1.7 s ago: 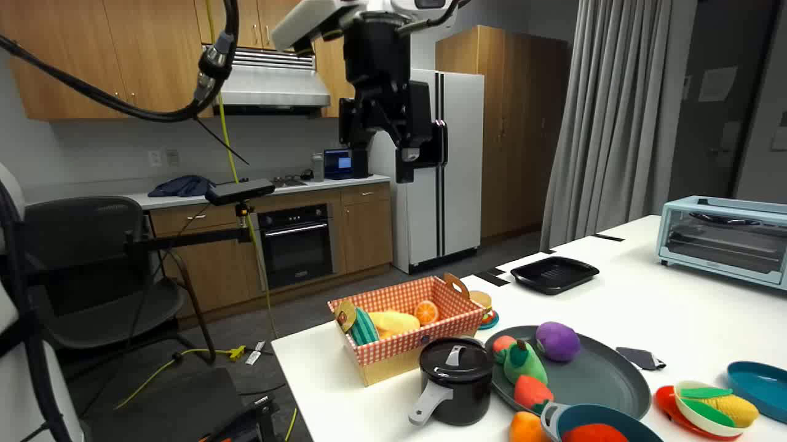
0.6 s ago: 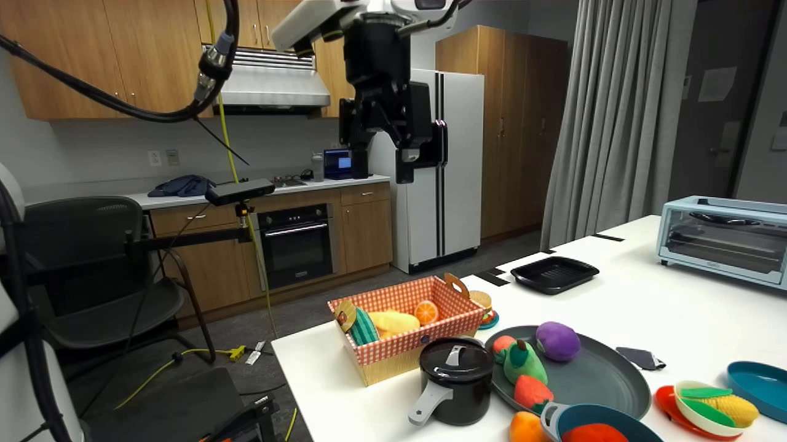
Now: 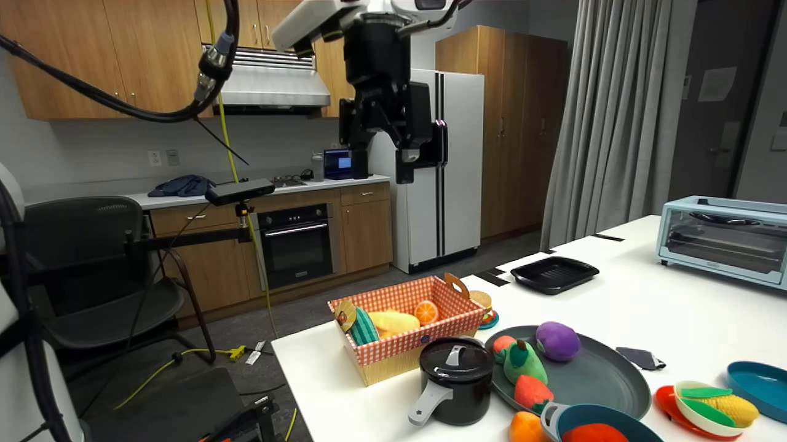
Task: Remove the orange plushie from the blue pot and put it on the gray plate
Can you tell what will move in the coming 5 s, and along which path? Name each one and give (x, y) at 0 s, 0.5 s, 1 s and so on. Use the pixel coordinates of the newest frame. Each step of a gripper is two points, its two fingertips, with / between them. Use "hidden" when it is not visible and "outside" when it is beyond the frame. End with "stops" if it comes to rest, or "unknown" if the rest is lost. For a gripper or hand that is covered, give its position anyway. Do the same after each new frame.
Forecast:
gripper: (403, 183)/(362, 179) (424, 200)/(382, 194) (480, 232)/(437, 219) (520, 275)/(476, 256) (539, 310)/(498, 281) (575, 335)/(533, 297) (595, 361)/(554, 314) (595, 367)/(554, 319) (607, 373)/(562, 326) (617, 401)/(576, 348) (627, 428)/(593, 370)

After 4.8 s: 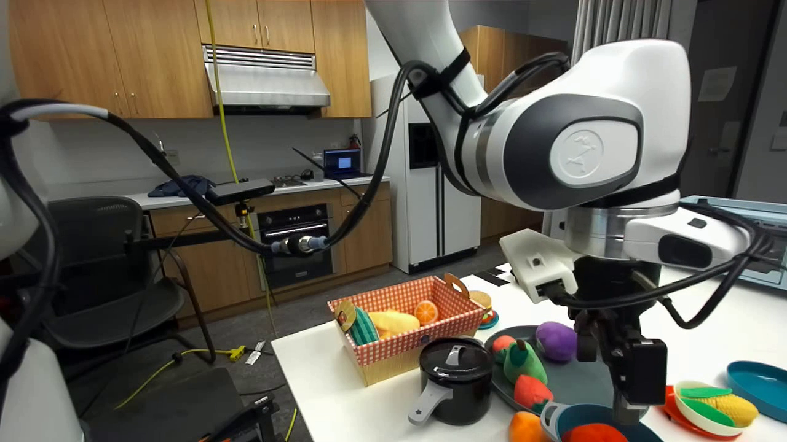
orange-red round plushie: (595, 441) (595, 441) (595, 441) (595, 441) (595, 441) (595, 441) (594, 439) (592, 436) (604, 383) (589, 335) (596, 337)
gripper: (623, 419)/(587, 363) (629, 440)/(600, 380) outside/(603, 401) outside/(605, 416) outside/(612, 416) outside/(614, 436) outside outside/(611, 440) (621, 370)/(617, 365) (604, 319)/(600, 316) (600, 336)/(594, 334)

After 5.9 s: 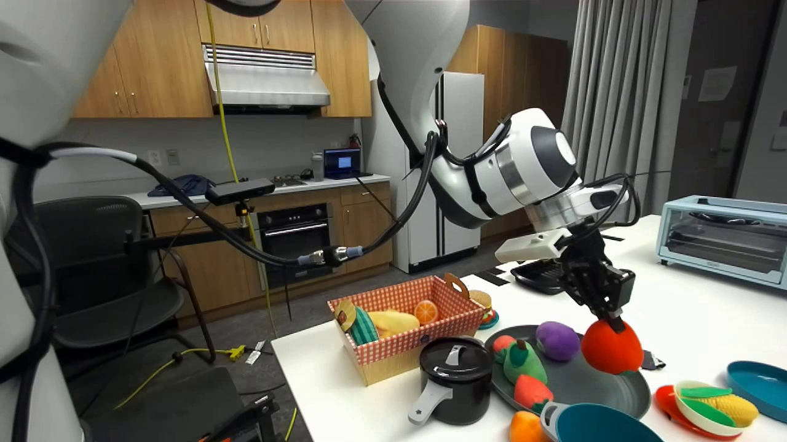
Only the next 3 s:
orange-red round plushie: (611, 347) (612, 359) (613, 370) (614, 377) stops
gripper: (619, 331)/(613, 330) (613, 333)/(593, 329) (633, 338)/(587, 327) (592, 337)/(553, 323) (535, 299)/(499, 285) (516, 309)/(467, 289) (504, 320)/(453, 295)

